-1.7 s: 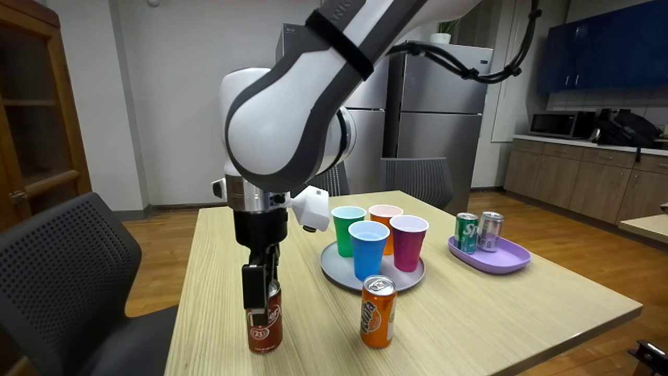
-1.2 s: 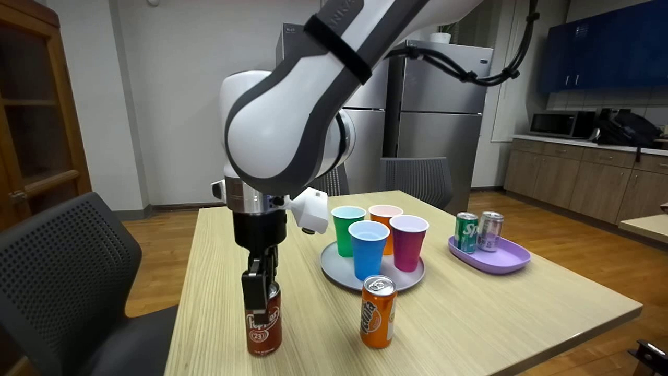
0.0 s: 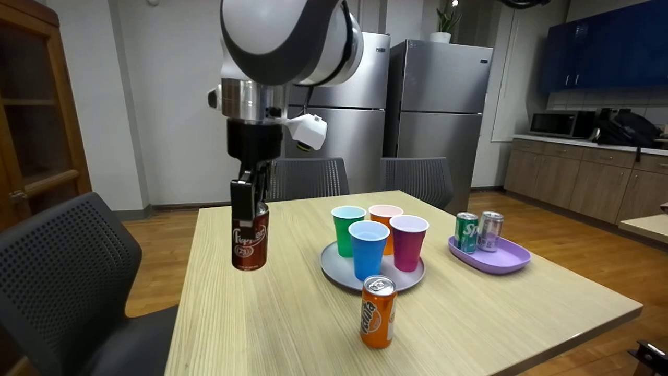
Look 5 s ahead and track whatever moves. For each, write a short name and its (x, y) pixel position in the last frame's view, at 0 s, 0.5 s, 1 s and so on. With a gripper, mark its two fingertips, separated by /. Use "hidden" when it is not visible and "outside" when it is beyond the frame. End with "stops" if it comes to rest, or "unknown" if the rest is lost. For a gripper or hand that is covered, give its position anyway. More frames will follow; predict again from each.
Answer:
dark red Dr Pepper can: (249, 236) (262, 203) (293, 182) (331, 171) (370, 164) (411, 162) (456, 168) (487, 182) (510, 198) (512, 215) (510, 223)
gripper: (256, 220)/(249, 237) (267, 186)/(260, 199) (296, 167)/(290, 177) (332, 157)/(326, 165) (375, 151)/(365, 156) (418, 151)/(406, 156) (464, 159)/(449, 163) (504, 171)/(486, 175) (524, 189)/(504, 192) (526, 208)/(504, 210) (523, 220)/(502, 221)

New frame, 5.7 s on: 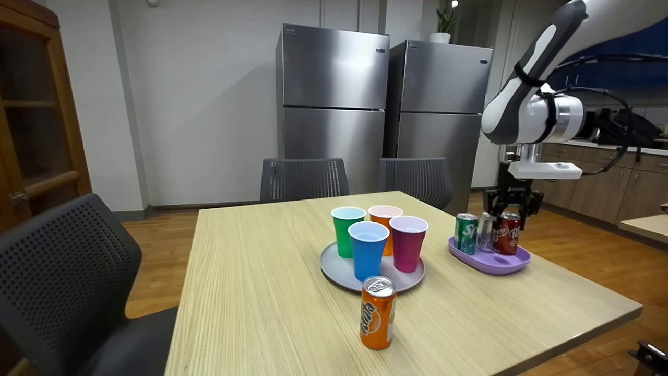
gripper: (519, 229)/(498, 230) (518, 233)/(497, 234) (517, 235)/(496, 235) (524, 230)/(492, 231) (526, 223)/(494, 223) (529, 199)/(497, 198) (516, 165)/(484, 167) (466, 146)/(436, 149) (407, 142)/(379, 147) (355, 152)/(330, 161) (331, 176)/(313, 191)

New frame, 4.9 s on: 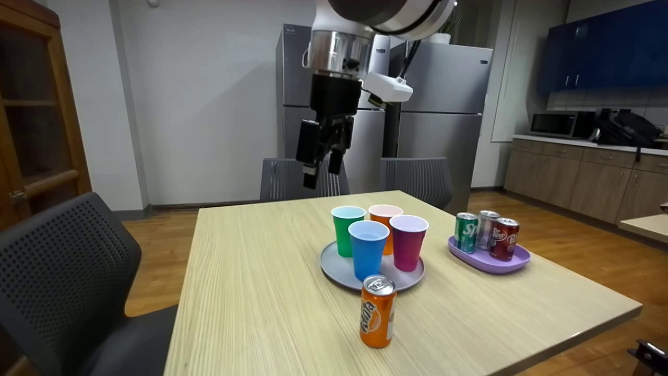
orange Fanta can: (378, 312) (378, 312) (378, 312) (378, 312) (378, 312) (378, 312) (378, 312) (378, 312) (377, 313) (378, 310) (388, 299)
gripper: (332, 173)/(312, 187) (333, 194)/(317, 210) (338, 215)/(324, 234) (349, 230)/(335, 252) (365, 251)/(351, 276) (379, 268)/(363, 293) (385, 285)/(369, 312) (386, 290)/(371, 318) (386, 297)/(373, 319) (384, 299)/(374, 317) (394, 287)/(382, 304)

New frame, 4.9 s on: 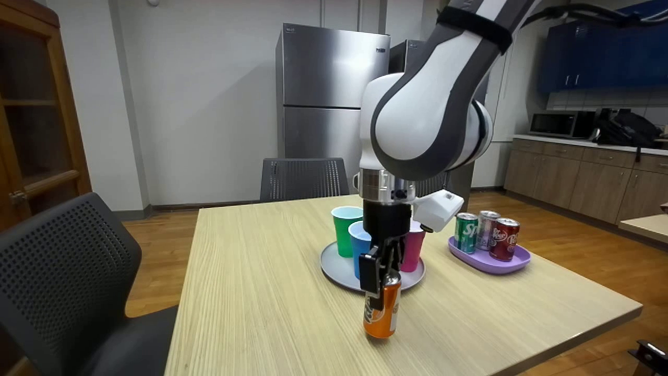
orange Fanta can: (382, 304) (404, 287) (432, 271) (457, 257) (478, 241) (488, 231) (490, 229) (490, 233) (490, 237) (489, 241) (488, 243)
gripper: (390, 291)/(378, 308) (411, 276)/(398, 290) (441, 261)/(427, 272) (467, 249)/(449, 256) (489, 236)/(469, 240) (501, 225)/(480, 227) (503, 225)/(482, 227) (502, 229)/(482, 231) (501, 235)/(481, 237) (500, 238)/(480, 241) (500, 242)/(479, 244)

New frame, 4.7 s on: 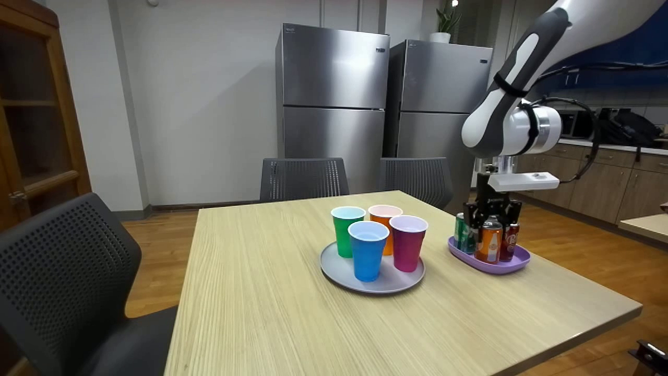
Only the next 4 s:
gripper: (500, 240)/(480, 243) (499, 243)/(479, 245) (504, 237)/(474, 240) (502, 231)/(472, 234) (494, 215)/(464, 217) (475, 183)/(447, 186) (446, 163)/(419, 167) (438, 159)/(411, 164) (438, 159)/(412, 164)

